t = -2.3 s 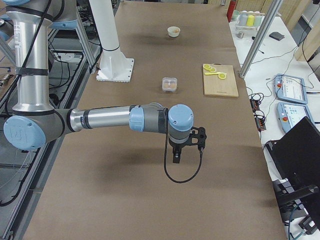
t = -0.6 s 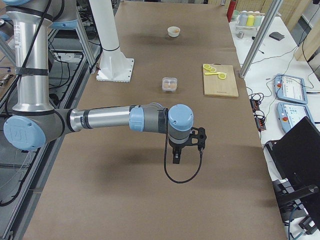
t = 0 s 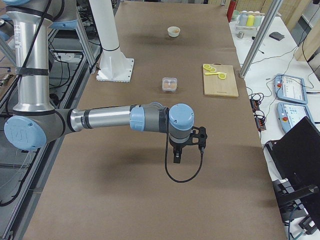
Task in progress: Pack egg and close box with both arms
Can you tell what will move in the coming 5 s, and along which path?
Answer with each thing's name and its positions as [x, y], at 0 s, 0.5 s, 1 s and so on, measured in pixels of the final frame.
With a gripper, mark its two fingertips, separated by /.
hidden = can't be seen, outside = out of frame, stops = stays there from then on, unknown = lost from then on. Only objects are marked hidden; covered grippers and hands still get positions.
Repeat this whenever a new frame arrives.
robot's left gripper: outside/[175, 1] outside/[182, 0] [188, 3]/[189, 6] [188, 15]/[188, 19] [182, 20]/[181, 23] [179, 25]/[178, 29] [178, 27]/[177, 31] [177, 28]/[176, 32] [176, 29]/[175, 33] stops

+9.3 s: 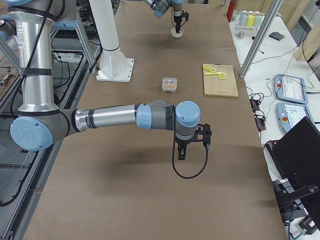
brown egg: [179, 32] [179, 32] [179, 32] [179, 31] [178, 30] [177, 29] [178, 34] [179, 39] [179, 46] [174, 59] [170, 73]
robot's left gripper: [179, 34]/[178, 38] [179, 34]/[178, 38] [179, 34]/[178, 38] [179, 34]/[178, 38] [179, 34]/[178, 37] [177, 30]/[176, 34] [176, 28]/[175, 30] [182, 31]/[182, 32] [178, 48]/[178, 49] [170, 64]/[170, 66] [167, 76]/[167, 77]

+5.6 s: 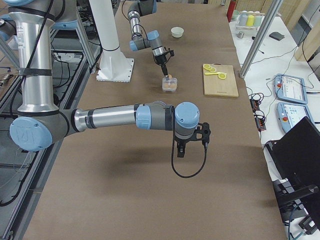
robot's left gripper: [168, 80]/[168, 81] [168, 78]/[168, 80] [170, 75]/[170, 76] [177, 64]/[178, 67] [179, 41]/[180, 44] [180, 32]/[182, 34] [181, 33]/[182, 35] [182, 34]/[184, 37] stops
robot's right gripper: [181, 135]/[180, 153] [181, 135]/[180, 153] [182, 133]/[181, 151] [183, 127]/[183, 144] [184, 117]/[183, 132] [179, 110]/[179, 112] [174, 98]/[174, 98] [172, 87]/[172, 87] [170, 87]/[170, 87] [169, 86]/[169, 86] [170, 77]/[170, 77]

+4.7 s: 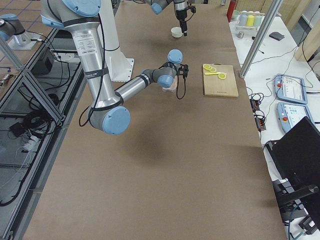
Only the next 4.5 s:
robot's left gripper: [183, 35]/[185, 38] [183, 35]/[185, 38] [183, 34]/[185, 36] [188, 24]/[189, 28] [190, 5]/[189, 10] outside/[183, 4] outside/[178, 2] stops
robot's right gripper: [169, 82]/[169, 82] [171, 75]/[171, 75] [181, 66]/[181, 66] [196, 73]/[193, 83] [201, 100]/[201, 113] [191, 131]/[193, 148] [176, 154]/[175, 173] [173, 156]/[171, 175] stops

